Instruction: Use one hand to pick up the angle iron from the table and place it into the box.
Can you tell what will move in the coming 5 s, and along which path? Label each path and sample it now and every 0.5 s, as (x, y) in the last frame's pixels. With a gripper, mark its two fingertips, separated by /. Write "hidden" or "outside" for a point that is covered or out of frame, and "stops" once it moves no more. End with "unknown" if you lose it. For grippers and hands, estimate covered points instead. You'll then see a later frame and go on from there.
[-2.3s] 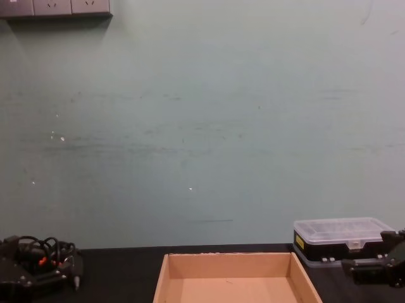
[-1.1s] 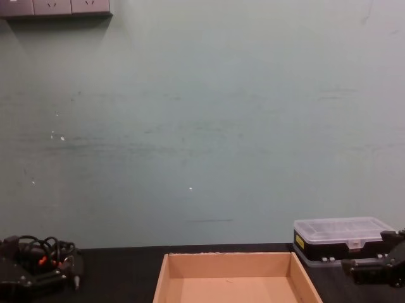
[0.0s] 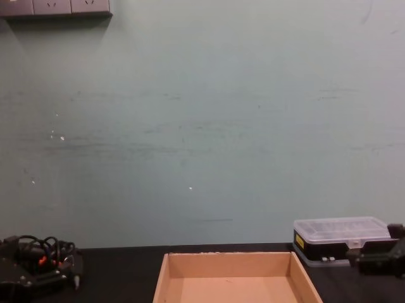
robot's right gripper: (352, 259)/(390, 232) (354, 217)/(392, 194) (357, 252)/(389, 228) outside outside outside outside outside outside (347, 289)/(350, 286) (305, 203)/(309, 200)

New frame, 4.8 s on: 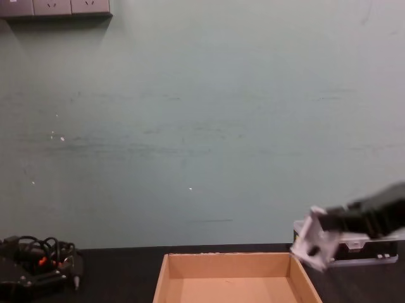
silver angle bracket: (316, 239) (284, 233) (264, 250) (261, 272) (263, 288) stops
robot's right gripper: (325, 224)/(328, 221) (286, 205)/(289, 202) (266, 239)/(269, 237) (263, 260)/(266, 257) (264, 270)/(267, 267) (257, 268)/(273, 252) (258, 230)/(285, 198) (264, 235)/(286, 195) outside/(294, 253) outside outside

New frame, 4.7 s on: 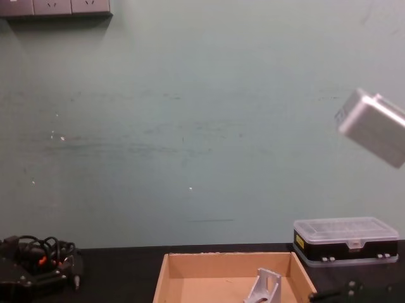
robot's right gripper: outside outside outside outside outside outside outside outside outside (253, 285)/(255, 277) (242, 255)/(245, 249)

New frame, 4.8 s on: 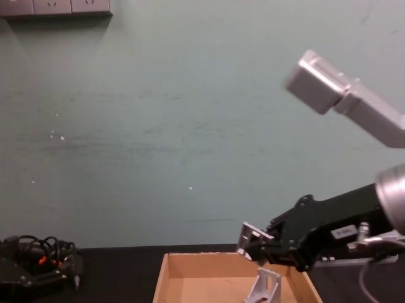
silver angle bracket: (254, 244) (244, 260) (234, 277) (235, 296) (235, 300) stops
robot's right gripper: (252, 252)/(254, 245) (231, 270)/(234, 264) (227, 286)/(230, 280) (226, 296)/(232, 282) (227, 300)/(242, 267) (245, 269)/(263, 227) (276, 258)/(283, 209) outside/(273, 288) outside outside outside

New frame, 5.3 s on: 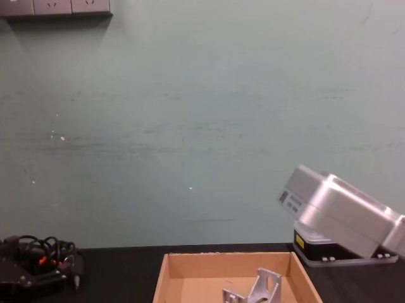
silver angle bracket: hidden hidden hidden hidden hidden hidden hidden (239, 236) (241, 223) (234, 243) (225, 254)
robot's right gripper: outside outside outside outside outside outside outside (244, 244)/(252, 222) (244, 228)/(255, 211) (235, 251)/(246, 235) (221, 263)/(233, 247)

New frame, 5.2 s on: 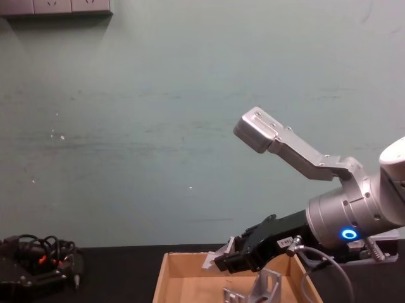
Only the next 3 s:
silver angle bracket: (221, 258) (225, 288) stops
robot's right gripper: (220, 264)/(232, 248) (216, 271)/(236, 245) (219, 255)/(246, 225) (274, 204)/(309, 180) (348, 225)/(392, 202) (361, 257)/outside (361, 254)/outside

